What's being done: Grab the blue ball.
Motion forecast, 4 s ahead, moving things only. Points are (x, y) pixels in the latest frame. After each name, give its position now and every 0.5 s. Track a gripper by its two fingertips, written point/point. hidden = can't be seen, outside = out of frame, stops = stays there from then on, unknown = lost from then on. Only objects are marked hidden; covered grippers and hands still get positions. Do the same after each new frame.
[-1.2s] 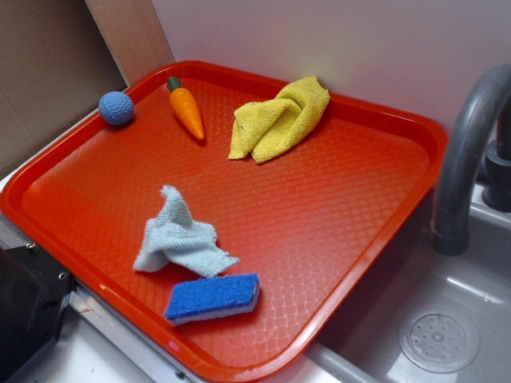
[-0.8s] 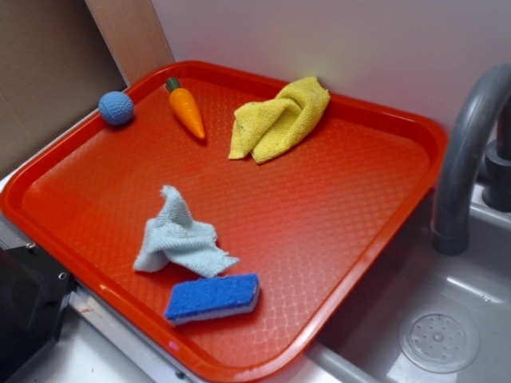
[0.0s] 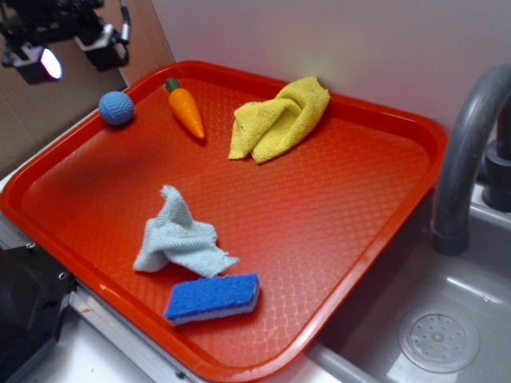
blue ball: (116, 108) (116, 108) (116, 107) (111, 104) (104, 102) (102, 103) (92, 86) (73, 40) (73, 1)
robot's right gripper: (57, 74)/(111, 64) (93, 94)/(141, 83) (103, 91)/(150, 83) (98, 90)/(144, 88) (92, 98)/(133, 100) (95, 100)/(127, 102) (94, 96)/(125, 98) (69, 34)/(104, 38) outside

